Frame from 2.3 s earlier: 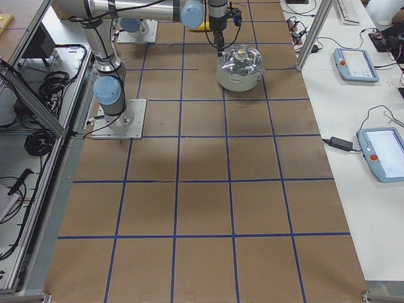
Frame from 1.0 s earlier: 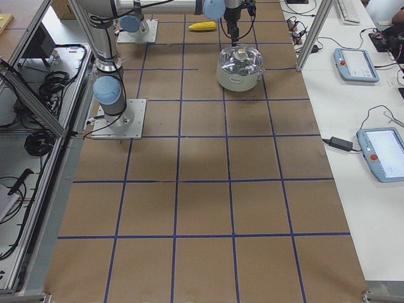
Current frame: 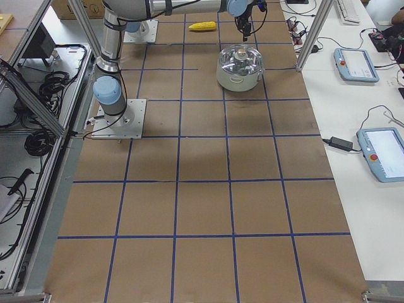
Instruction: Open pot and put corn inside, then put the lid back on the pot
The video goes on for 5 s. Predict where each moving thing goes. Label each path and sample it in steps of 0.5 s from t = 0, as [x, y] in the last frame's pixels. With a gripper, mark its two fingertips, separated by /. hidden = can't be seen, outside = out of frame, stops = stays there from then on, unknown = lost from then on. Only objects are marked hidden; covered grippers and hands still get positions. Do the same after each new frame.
glass pot lid: [241, 59] [241, 59] [241, 59] [241, 59] [241, 59] [241, 59] [241, 59] [241, 59] [241, 59] [239, 56] [237, 47]
robot's right gripper: [240, 30]/[245, 40] [239, 32]/[244, 43] [239, 32]/[244, 43] [240, 31]/[244, 42] [240, 30]/[245, 41] [240, 31]/[245, 42] [240, 38]/[245, 49] [240, 44]/[245, 55] [241, 47]/[245, 57] [242, 50]/[245, 56] [241, 44]/[244, 50]

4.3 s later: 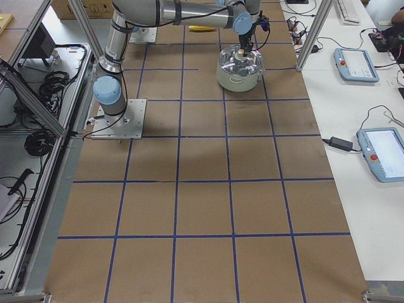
glass pot lid: [241, 59] [238, 51] [235, 43] [232, 38] [224, 42] [216, 47] [216, 47] [216, 48] [217, 50] [217, 52] [218, 54]
yellow corn cob: [203, 27] [203, 27] [203, 27] [203, 27] [203, 27] [203, 26] [206, 23] [210, 20] [219, 23] [230, 32] [240, 47]
robot's left gripper: outside outside outside outside/[213, 0] [211, 9]/[212, 16] [208, 20]/[209, 27] [207, 23]/[207, 26] [213, 18]/[214, 20] [225, 18]/[225, 20] [236, 28]/[237, 30] [246, 43]/[247, 45]
robot's right gripper: [242, 49]/[245, 56] [242, 49]/[244, 54] [240, 34]/[243, 40] [231, 25]/[234, 31] [223, 32]/[226, 38] [219, 35]/[221, 41] [218, 35]/[221, 41] [218, 35]/[221, 42] [219, 37]/[221, 44] [220, 42]/[222, 48] [220, 42]/[222, 48]

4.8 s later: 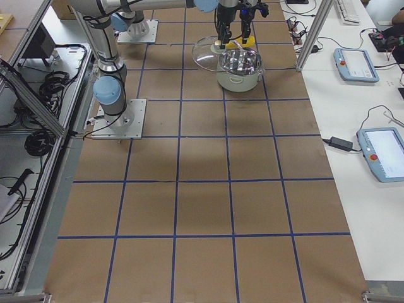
glass pot lid: [218, 54] [218, 54] [218, 54] [217, 54] [217, 54] [226, 54] [234, 54] [236, 55] [238, 56] stops
yellow corn cob: [239, 43] [241, 54] [242, 66] stops
robot's left gripper: [243, 38]/[244, 40] [248, 48]/[249, 51] [248, 40]/[250, 49] [244, 21]/[245, 29] outside/[228, 4] outside outside stops
robot's right gripper: [220, 42]/[222, 48] [220, 42]/[222, 49] [220, 43]/[222, 49] [220, 43]/[222, 49] [220, 43]/[222, 49] [229, 43]/[232, 49] [236, 44]/[239, 49] [239, 45]/[242, 50] [240, 47]/[243, 53] stops

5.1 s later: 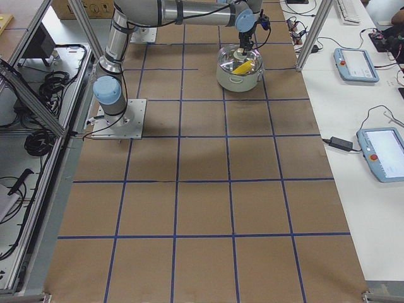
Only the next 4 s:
robot's right gripper: [241, 49]/[244, 54] [242, 49]/[245, 55] [243, 48]/[246, 55] [243, 44]/[248, 55] [244, 39]/[249, 50] [240, 31]/[245, 42] [210, 25]/[213, 36] [195, 33]/[198, 44] [194, 41]/[197, 52]

